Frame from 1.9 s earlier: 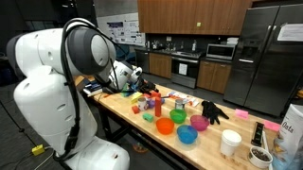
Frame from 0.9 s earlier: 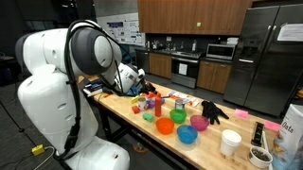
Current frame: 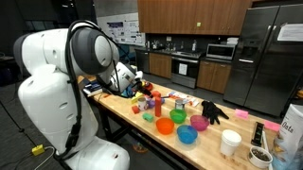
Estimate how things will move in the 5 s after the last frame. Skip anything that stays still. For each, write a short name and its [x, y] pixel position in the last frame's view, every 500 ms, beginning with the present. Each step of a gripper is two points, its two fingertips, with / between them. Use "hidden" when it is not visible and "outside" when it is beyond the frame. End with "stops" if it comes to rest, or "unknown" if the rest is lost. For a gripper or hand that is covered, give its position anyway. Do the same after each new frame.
gripper: [153, 97]/[147, 94] [157, 92]/[149, 94] [158, 86]/[150, 91] [158, 86]/[150, 91] [159, 86]/[151, 93] [160, 83]/[154, 93] [161, 86]/[155, 95] [159, 95]/[150, 103] [157, 95]/[148, 102] [155, 95]/[146, 101] [155, 94]/[150, 97]

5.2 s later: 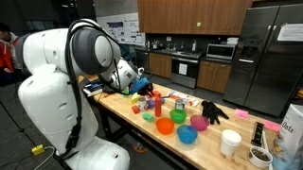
gripper: [154, 95]/[152, 96] [153, 95]/[152, 96] [156, 93]/[150, 97] [158, 89]/[151, 96] [157, 91]/[149, 97] [151, 98]/[141, 100] [148, 99]/[139, 99] [145, 103]/[137, 101] [135, 105]/[131, 99] [134, 105]/[130, 98] [140, 106]/[134, 102]

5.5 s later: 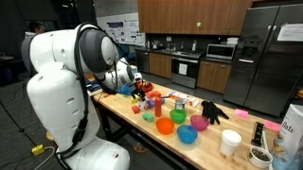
white patterned mug: [143, 104] [143, 104] [143, 104] [143, 104] [143, 104] [143, 104] [143, 104] [143, 104] [145, 102] [147, 96] [149, 90]
gripper: [144, 100]/[135, 98] [143, 99]/[135, 97] [143, 94]/[134, 93] [144, 92]/[134, 92] [143, 96]/[133, 95] [143, 99]/[133, 97] [142, 100]/[133, 98] [140, 100]/[136, 99] [138, 99]/[138, 99] [139, 97]/[139, 97] [143, 87]/[143, 87]

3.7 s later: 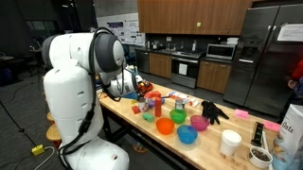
white patterned mug: [143, 105] [146, 99] [148, 93] [150, 86] [154, 77] [156, 73] [155, 80] [154, 82] [155, 78] [154, 75] [151, 75]
gripper: [139, 99]/[138, 99] [139, 99]/[138, 99] [141, 93]/[140, 94] [146, 79]/[145, 79] [148, 65]/[148, 65] [149, 69]/[148, 69] [148, 78]/[147, 78] [147, 82]/[147, 82] [148, 76]/[148, 76] [147, 75]/[147, 75] [145, 75]/[144, 75]

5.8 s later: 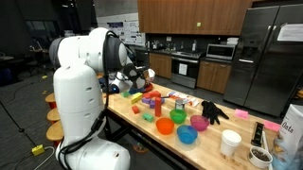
white patterned mug: [149, 75] [149, 74] [79, 77] [149, 79] [146, 78] [133, 70] [123, 63] [138, 71] [140, 75] [143, 77] [149, 83]
gripper: [142, 75]/[142, 75] [142, 73]/[142, 73] [142, 75]/[142, 75] [143, 77]/[142, 77] [140, 77]/[140, 77] [119, 65]/[119, 65] [117, 64]/[117, 64] [131, 71]/[131, 71] [134, 76]/[134, 76] [137, 77]/[137, 77] [143, 81]/[143, 82]

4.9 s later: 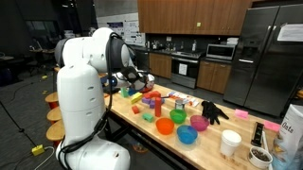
white patterned mug: [149, 81] [151, 90] [150, 96] [147, 99] [144, 101] [146, 98] [146, 96] [144, 100] [142, 104] stops
gripper: [142, 80]/[142, 80] [145, 86]/[145, 86] [145, 90]/[144, 90] [143, 93]/[143, 93] [141, 94]/[141, 94] [141, 89]/[141, 89] [142, 89]/[142, 89] [140, 93]/[140, 93] [140, 95]/[138, 94] [141, 95]/[137, 93] [144, 90]/[139, 89]

